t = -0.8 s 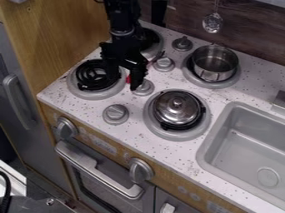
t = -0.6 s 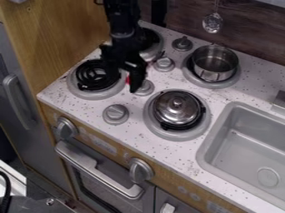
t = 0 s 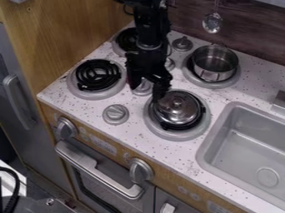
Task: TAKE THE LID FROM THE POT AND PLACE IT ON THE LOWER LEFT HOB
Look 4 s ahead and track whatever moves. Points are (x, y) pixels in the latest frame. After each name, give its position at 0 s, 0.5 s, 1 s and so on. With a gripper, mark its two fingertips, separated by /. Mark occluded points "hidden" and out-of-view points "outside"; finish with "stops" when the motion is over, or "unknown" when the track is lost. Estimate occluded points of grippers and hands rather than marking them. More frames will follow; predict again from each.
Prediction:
silver pot lid: (177, 108) (177, 108) (177, 108) (177, 108) (176, 108) (135, 79) (99, 74) (97, 74) (96, 75)
black robot gripper: (133, 89)/(155, 101) (145, 89)/(167, 100) (155, 96)/(174, 106) (165, 103)/(181, 112) (171, 106)/(179, 110) (131, 77)/(139, 81) (94, 71)/(102, 74) (90, 70)/(105, 76) (85, 68)/(109, 77)

